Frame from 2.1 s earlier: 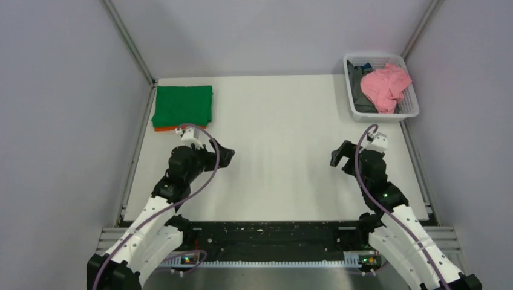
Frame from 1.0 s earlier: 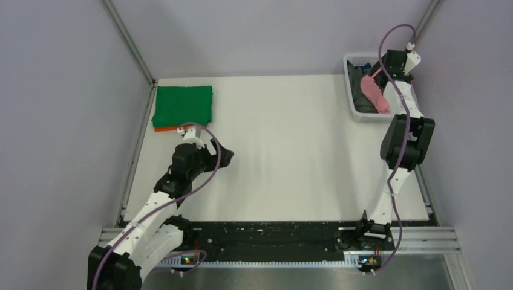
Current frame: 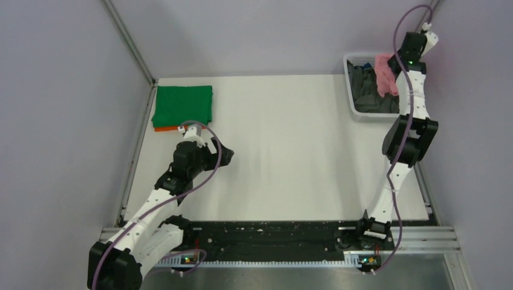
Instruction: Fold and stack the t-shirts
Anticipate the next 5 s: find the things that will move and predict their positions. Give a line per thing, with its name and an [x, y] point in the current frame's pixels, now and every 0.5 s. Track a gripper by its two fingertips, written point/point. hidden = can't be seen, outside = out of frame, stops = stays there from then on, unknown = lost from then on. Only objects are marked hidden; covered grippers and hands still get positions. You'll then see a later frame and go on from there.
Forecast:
pink t-shirt: [390, 75] [351, 56] [282, 151] [286, 165] [286, 165] [286, 165] [285, 164] [274, 155] [272, 150] [276, 151] [279, 149]
robot's left gripper: [214, 156]/[232, 152] [214, 155]/[232, 151] [208, 161]/[225, 154] [231, 178]/[247, 172] [253, 179]/[262, 177] [260, 175]/[260, 175] [254, 170]/[254, 170] [229, 138]/[229, 138] [197, 110]/[197, 110] [190, 99]/[190, 99] [238, 76]/[238, 76]
robot's right gripper: [393, 62]/[394, 63] [331, 34]/[332, 33] [296, 156]/[313, 147] [318, 147]/[340, 146] [317, 158]/[338, 161] [318, 164]/[334, 168] [313, 170]/[313, 170] [329, 136]/[330, 136] [349, 103]/[349, 103] [372, 101]/[372, 101] [339, 96]/[339, 96]

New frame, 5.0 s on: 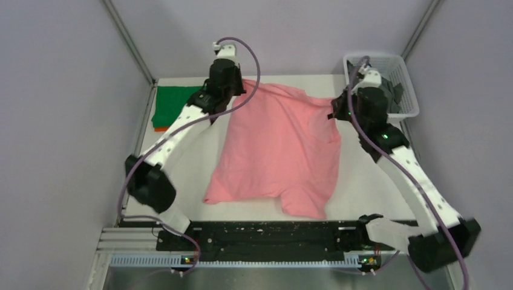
pink t-shirt: [279, 149] [275, 151] [275, 151] [277, 150] [288, 147] [291, 147] stops
robot's left gripper: [239, 81]/[240, 80] [237, 107]/[258, 106] [207, 159]/[229, 151] [203, 179]/[223, 169] [208, 186]/[228, 177] [227, 196]/[230, 195] [216, 158]/[216, 158] [233, 185]/[244, 185] [217, 192]/[239, 187] [220, 193]/[231, 188] [230, 191]/[237, 188]
robot's right gripper: [335, 100]/[336, 101] [321, 123]/[343, 128] [287, 158]/[307, 156] [286, 166]/[306, 168] [309, 152]/[328, 160] [311, 156]/[330, 164] [312, 159]/[331, 166] stops

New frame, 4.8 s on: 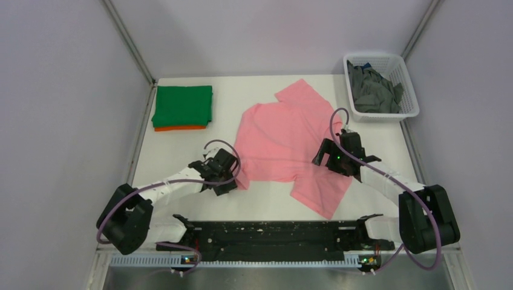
robot's left gripper: [228, 191]/[235, 188] [230, 189]/[237, 185] [232, 190]/[239, 186] [237, 187]/[242, 185] [244, 185]/[244, 185] [224, 182]/[224, 182] [206, 176]/[206, 176] [208, 186]/[208, 186] [209, 186]/[209, 186] [209, 187]/[209, 187] [212, 174]/[212, 174]
robot's right gripper: [314, 161]/[333, 168] [314, 161]/[334, 168] [314, 161]/[334, 168] [315, 161]/[334, 168] [315, 161]/[335, 168] [319, 161]/[340, 168] [316, 169]/[338, 173] [312, 200]/[336, 204] [323, 212]/[337, 215] [327, 214]/[329, 214] [324, 189]/[325, 190]

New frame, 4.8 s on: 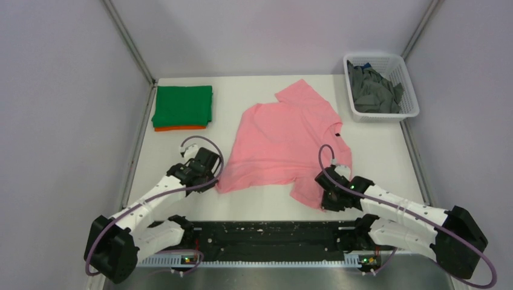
pink t-shirt: [290, 148] [285, 127] [284, 124] [288, 165] [279, 185] [276, 185] [277, 181] [278, 179] [278, 180] [280, 178] [280, 176]
robot's left gripper: [210, 184]/[210, 184] [208, 129]/[208, 129] [145, 103]/[145, 103] [115, 113]/[115, 113] [184, 104]/[184, 104] [205, 130]/[205, 130] [210, 116]/[210, 116] [205, 112]/[222, 100] [225, 154]/[244, 145] [222, 157]/[241, 148] [220, 160]/[239, 151]
robot's right gripper: [324, 206]/[325, 206] [334, 129]/[334, 129] [395, 69]/[395, 69] [458, 70]/[459, 70] [361, 78]/[361, 78] [328, 119]/[328, 119] [330, 107]/[330, 107] [320, 100]/[340, 106] [300, 124]/[318, 129] [295, 116]/[312, 122] [284, 90]/[299, 96]

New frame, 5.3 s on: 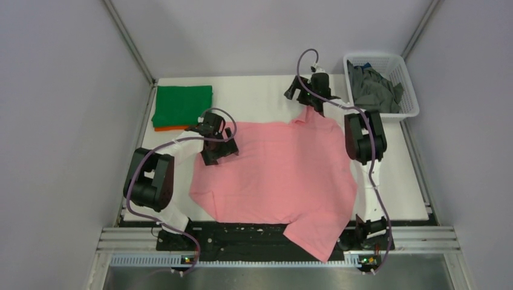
pink t-shirt: [280, 176] [280, 176] [280, 176] [280, 175] [280, 175] [280, 175] [282, 168] [285, 157] stops
robot's left gripper: [218, 163]/[237, 154] [217, 163]/[236, 155] [217, 163]/[236, 155] [217, 163]/[236, 155] [217, 163]/[236, 154] [218, 139]/[237, 131] [223, 129]/[241, 122] [225, 120]/[243, 113] [233, 162]/[255, 158] [217, 186]/[238, 180] [197, 207]/[219, 198]
robot's right gripper: [284, 95]/[300, 99] [292, 113]/[311, 117] [285, 117]/[303, 120] [278, 100]/[295, 103] [294, 113]/[314, 115] [298, 125]/[319, 126] [304, 111]/[324, 114] [308, 107]/[328, 109] [309, 150]/[332, 152] [315, 161]/[337, 165] [316, 160]/[338, 165]

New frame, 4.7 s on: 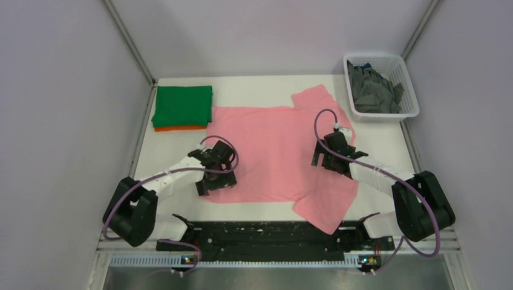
robot's left gripper: [208, 194]/[230, 186] [196, 206]/[217, 194] [193, 204]/[206, 190] [194, 204]/[202, 195] [197, 201]/[202, 195] [203, 199]/[206, 195] [215, 190]/[215, 190] [203, 191]/[203, 191] stops
robot's right gripper: [316, 160]/[338, 165] [316, 160]/[338, 165] [319, 153]/[341, 159] [320, 152]/[343, 158] [322, 153]/[344, 159] [323, 153]/[346, 159] [325, 152]/[348, 158] [323, 161]/[346, 167] [309, 203]/[330, 201] [323, 231]/[333, 228] [326, 216]/[326, 216]

